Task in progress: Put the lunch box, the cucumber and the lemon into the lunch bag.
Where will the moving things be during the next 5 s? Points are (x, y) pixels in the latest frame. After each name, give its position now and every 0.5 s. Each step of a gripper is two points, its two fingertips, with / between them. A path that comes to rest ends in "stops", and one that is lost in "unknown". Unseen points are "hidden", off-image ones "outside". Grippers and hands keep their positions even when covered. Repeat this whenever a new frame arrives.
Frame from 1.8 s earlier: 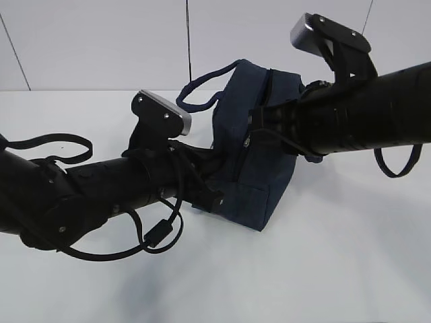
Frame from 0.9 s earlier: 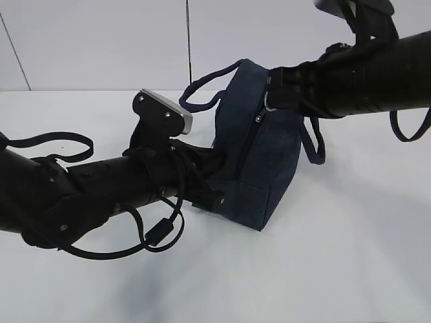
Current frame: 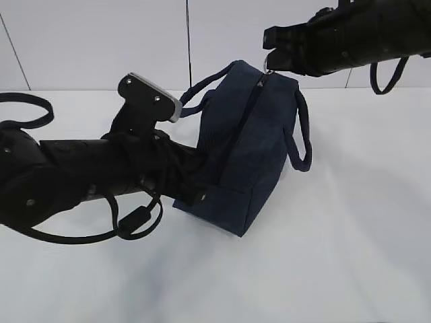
navy fabric lunch bag: (242, 146) (242, 152) (239, 154) (235, 156) (228, 157) (227, 157) (226, 158) (225, 158) (217, 154) (203, 145) (192, 127)
robot's left gripper: (204, 162)/(205, 162) (208, 172)/(208, 172) (210, 179)/(210, 180) (207, 177)/(207, 177) (187, 177)/(208, 190) (144, 90)/(172, 100) (174, 29)/(200, 34) (196, 88)/(219, 94) (205, 108)/(208, 109) (202, 90)/(203, 90) (196, 62)/(196, 62)
robot's right gripper: (274, 62)/(274, 62) (277, 60)/(277, 60) (271, 63)/(271, 63) (264, 65)/(264, 65) (260, 67)/(260, 68) (260, 69)/(260, 69) (259, 70)/(259, 70) (259, 71)/(259, 71) (258, 72)/(258, 72) (258, 71)/(258, 71) (260, 63)/(260, 63)

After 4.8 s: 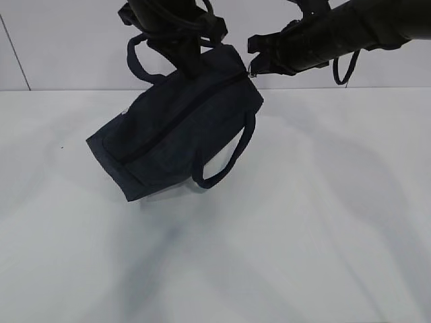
navy fabric lunch bag: (178, 124) (191, 115) (187, 98) (190, 99) (195, 108) (204, 145) (189, 157) stops
robot's left gripper: (196, 73)/(197, 74) (194, 43)/(194, 43) (193, 21)/(193, 21) (193, 21)/(193, 21) (207, 36)/(207, 36) (211, 97)/(211, 97) (177, 87)/(200, 93) outside outside outside outside
robot's right gripper: (259, 67)/(259, 67) (268, 60)/(268, 60) (268, 58)/(268, 58) (264, 58)/(269, 59) outside/(319, 5) outside outside outside outside stops

